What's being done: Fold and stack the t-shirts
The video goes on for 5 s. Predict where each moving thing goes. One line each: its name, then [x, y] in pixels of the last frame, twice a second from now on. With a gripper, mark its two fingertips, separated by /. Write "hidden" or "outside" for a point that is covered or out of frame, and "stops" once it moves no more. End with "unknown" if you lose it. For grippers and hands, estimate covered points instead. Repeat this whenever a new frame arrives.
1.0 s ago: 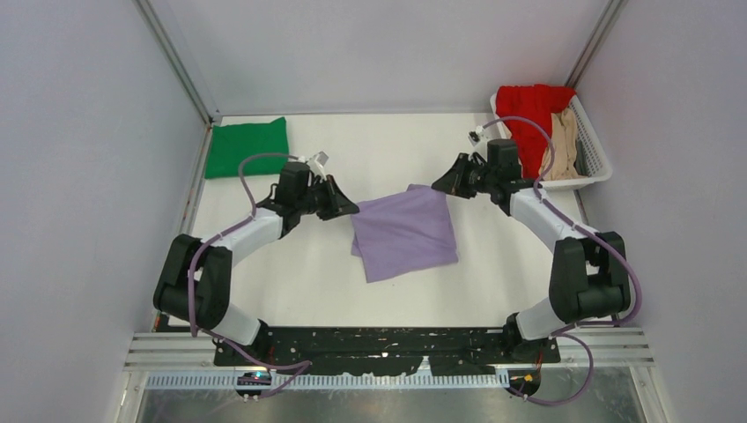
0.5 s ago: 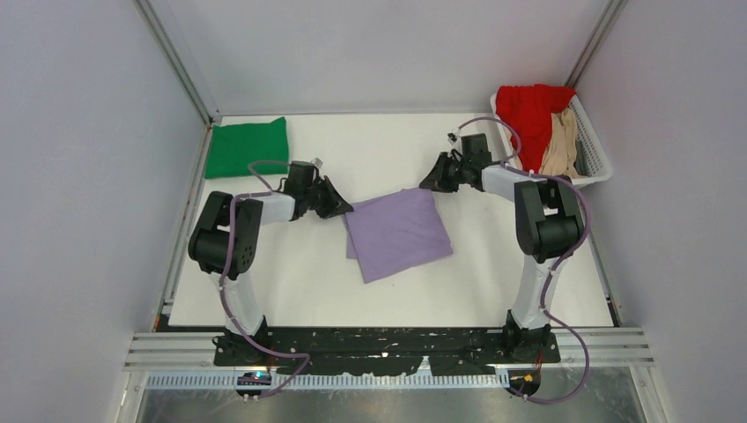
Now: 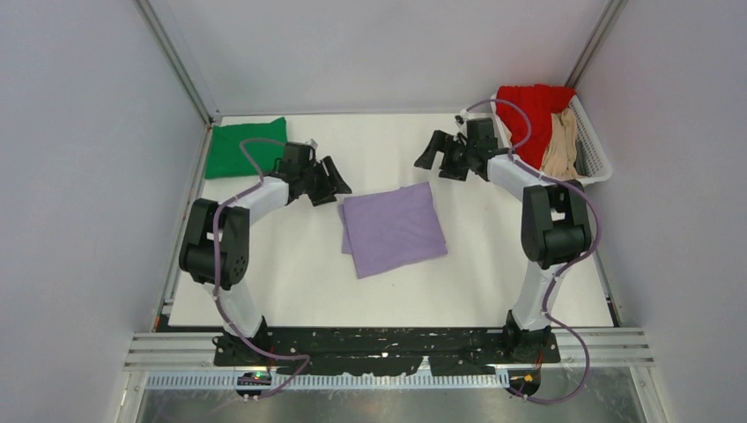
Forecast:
folded purple t-shirt: [392, 228] [392, 228] [393, 226] [393, 219] [394, 219] [376, 210] [326, 175] [290, 153] [272, 143] [257, 137] [247, 137]
robot's left gripper: [335, 198]/[349, 190] [339, 218]/[357, 209] [358, 212]/[359, 211] [362, 196]/[363, 196] [361, 198]/[362, 197] [348, 196]/[349, 196] [303, 146]/[304, 146] [268, 123]/[269, 124] [246, 106]/[248, 106] [231, 101]/[233, 101] [214, 104]/[216, 104]
robot's right gripper: [416, 166]/[438, 174] [405, 213]/[424, 216] [398, 241]/[415, 247] [404, 198]/[423, 204] [412, 179]/[431, 192] [426, 168]/[446, 180] [455, 185]/[481, 197] [469, 180]/[498, 192] [471, 187]/[500, 199] stops

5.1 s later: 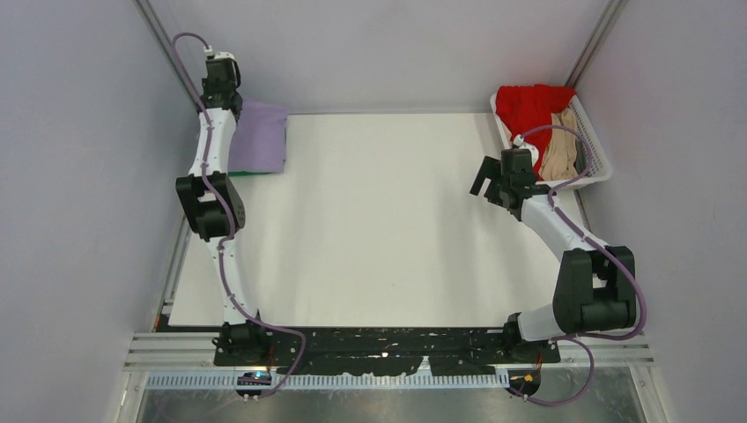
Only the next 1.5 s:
robot's left gripper: [215, 108]/[217, 108] [195, 106]/[229, 103] [259, 134]/[292, 127] [293, 230]/[322, 225]
robot's right gripper: [476, 189]/[506, 200] [478, 190]/[508, 202] [479, 200]/[509, 212] [480, 222]/[510, 234]

